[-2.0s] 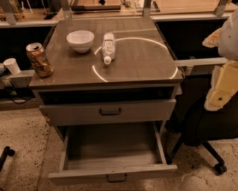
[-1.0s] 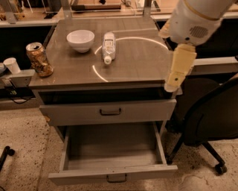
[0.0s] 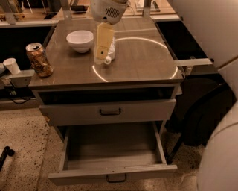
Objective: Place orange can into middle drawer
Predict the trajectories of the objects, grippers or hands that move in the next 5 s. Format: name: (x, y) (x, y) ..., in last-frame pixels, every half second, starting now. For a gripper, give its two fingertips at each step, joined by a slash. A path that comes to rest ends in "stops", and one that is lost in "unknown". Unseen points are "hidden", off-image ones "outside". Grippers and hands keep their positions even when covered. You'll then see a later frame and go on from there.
gripper: (98, 62)/(95, 25) (90, 63)/(86, 24) (81, 64)/(77, 23) (71, 65)/(68, 23) (56, 67)/(58, 26) (45, 72)/(52, 34) (37, 73)/(51, 39) (34, 73)/(48, 39) (31, 72)/(49, 38) (28, 70)/(51, 38) (28, 67)/(49, 40)

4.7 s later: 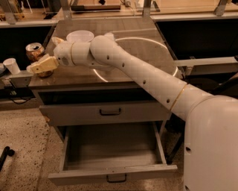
orange can: (39, 60) (39, 60) (39, 60) (39, 61) (39, 61) (34, 62) (29, 62) (31, 73) (38, 87) (46, 92) (53, 96)
gripper: (28, 69)/(52, 39) (27, 66)/(48, 41) (28, 63)/(44, 43) (29, 61)/(41, 44) (30, 59)/(39, 46) (26, 62)/(32, 45) (22, 64)/(26, 44) (23, 75)/(25, 52) (30, 91)/(35, 65) (39, 97)/(42, 71) (47, 102)/(50, 78)

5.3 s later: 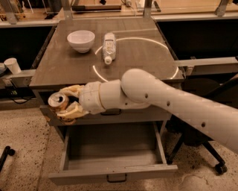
orange can: (62, 108) (75, 127) (81, 134) (82, 136) (81, 138) (84, 141) (86, 144) (85, 146) (85, 147) (86, 148) (87, 149)
gripper: (57, 115)/(59, 91) (71, 133)/(73, 111) (77, 140)/(80, 119) (78, 142)/(81, 122) (78, 144)/(79, 126) (81, 147)/(82, 129) (83, 150)/(84, 132) (82, 152)/(83, 134) (83, 153)/(84, 136) (84, 154)/(85, 137) (85, 154)/(86, 138)

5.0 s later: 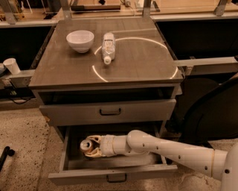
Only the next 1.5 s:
orange can: (87, 149) (91, 147) (92, 148) (93, 148)
gripper: (85, 154)/(86, 138) (88, 153)/(90, 137) (89, 153)/(91, 137) (90, 154)/(92, 138)

